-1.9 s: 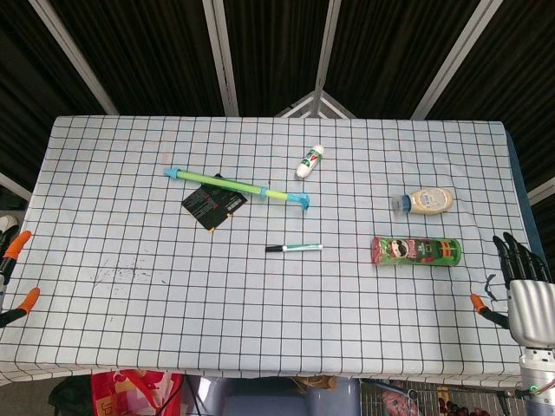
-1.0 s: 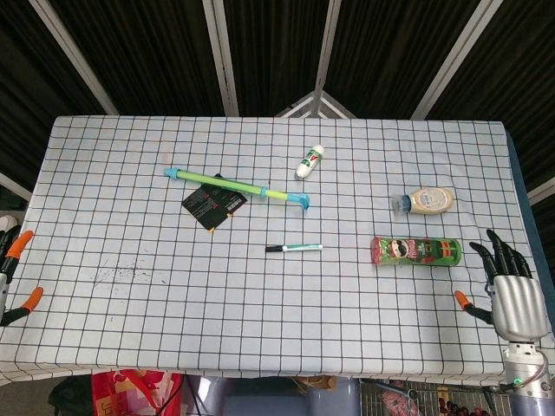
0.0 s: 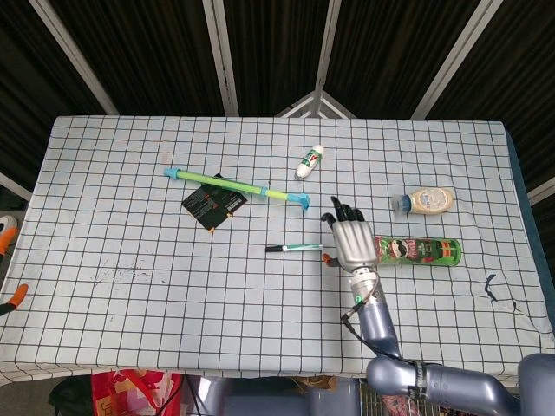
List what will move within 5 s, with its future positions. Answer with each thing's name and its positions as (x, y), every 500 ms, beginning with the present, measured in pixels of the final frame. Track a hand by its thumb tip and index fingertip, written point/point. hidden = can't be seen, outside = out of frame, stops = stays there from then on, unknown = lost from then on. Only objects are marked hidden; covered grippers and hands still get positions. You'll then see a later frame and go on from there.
green and white marker: (299, 248) (299, 248) (299, 248) (299, 247) (299, 248) (299, 248) (299, 247) (296, 248) (300, 250) (296, 253) (275, 265)
black marker cap: (274, 249) (274, 249) (274, 249) (275, 249) (275, 250) (275, 250) (274, 249) (270, 250) (270, 250) (264, 253) (241, 266)
left robot hand: (26, 285)/(15, 229) (21, 286)/(9, 230) (18, 286)/(6, 231) (19, 286)/(7, 231) (20, 286)/(8, 231) (22, 285)/(11, 231) (23, 285)/(12, 231) (27, 284)/(15, 229) (64, 279)/(56, 225) (124, 279)/(128, 237) (161, 280)/(168, 249)
right robot hand: (323, 255)/(322, 218) (312, 253)/(312, 226) (303, 252)/(305, 233) (303, 251)/(305, 236) (304, 251)/(306, 240) (304, 251)/(307, 243) (304, 251)/(306, 244) (301, 252)/(304, 245) (305, 255)/(308, 246) (303, 258)/(305, 248) (282, 269)/(284, 259)

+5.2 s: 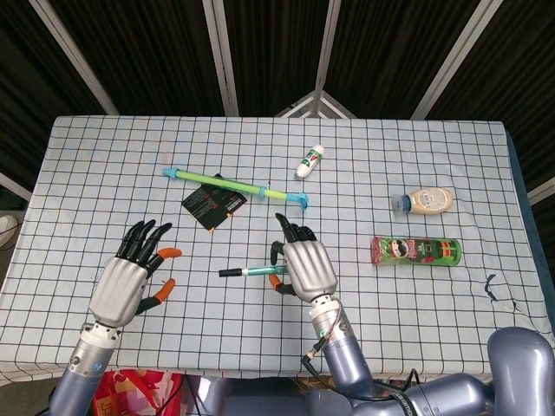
green and white marker: (265, 270) (257, 272) (243, 274) (232, 283) (238, 279) stops
black marker cap: (231, 272) (222, 274) (208, 276) (196, 287) (204, 282) stops
left robot hand: (173, 280)/(180, 253) (191, 284)/(199, 258) (195, 284)/(203, 262) (196, 289)/(202, 269) (198, 287)/(203, 271) (200, 287)/(205, 274) (203, 289)/(208, 276) (206, 289)/(210, 278) (206, 288)/(209, 278) (204, 286)/(205, 280) (199, 286)/(203, 274)
right robot hand: (271, 275)/(273, 264) (264, 276)/(265, 266) (251, 278)/(252, 268) (238, 288)/(240, 277) (245, 283)/(247, 273) stops

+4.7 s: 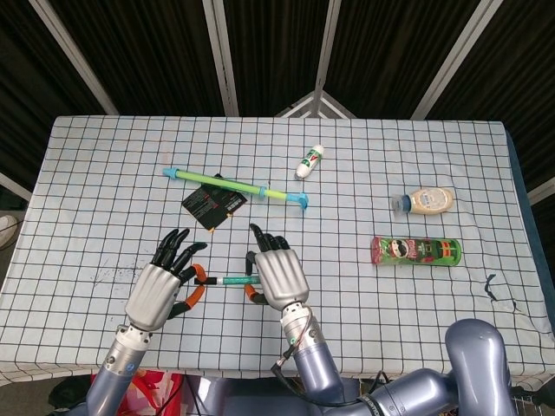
green and white marker: (240, 280) (241, 279) (242, 277) (242, 279) (242, 279) (242, 280) (243, 280) (244, 280) (246, 281) (253, 275) (265, 267)
black marker cap: (206, 281) (207, 280) (207, 279) (207, 280) (207, 281) (207, 282) (209, 281) (209, 281) (208, 280) (197, 279) (172, 277)
left robot hand: (203, 286)/(203, 280) (197, 285)/(202, 270) (195, 288)/(203, 271) (199, 287)/(204, 275) (202, 286)/(205, 276) (204, 286)/(206, 277) (206, 286)/(208, 277) (206, 285)/(208, 278) (206, 284)/(207, 277) (195, 284)/(196, 277) (170, 281)/(170, 274)
right robot hand: (247, 284)/(249, 275) (248, 283)/(249, 274) (248, 281)/(250, 272) (248, 283)/(250, 273) (248, 284)/(251, 274) (248, 284)/(251, 275) (250, 284)/(252, 275) (251, 285)/(253, 275) (251, 286)/(254, 276) (259, 280)/(261, 270) (272, 272)/(275, 263)

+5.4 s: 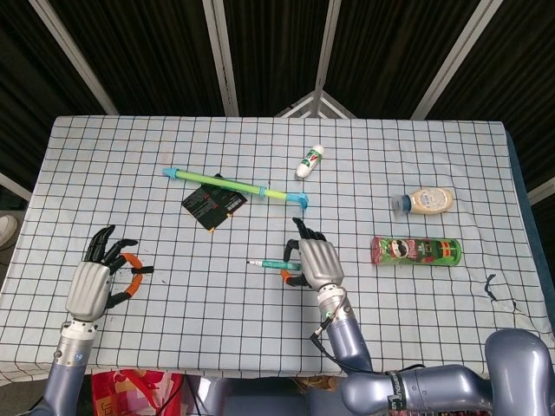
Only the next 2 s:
green and white marker: (277, 264) (289, 264) (301, 259) stops
black marker cap: (142, 270) (140, 269) (128, 270) stops
left robot hand: (140, 275)/(140, 268) (143, 275)/(142, 258) (119, 280)/(113, 233) (56, 285)/(43, 236) (23, 296)/(4, 241)
right robot hand: (284, 270)/(286, 261) (294, 271)/(295, 255) (318, 266)/(322, 222) (389, 259)/(402, 204) (458, 257)/(475, 204)

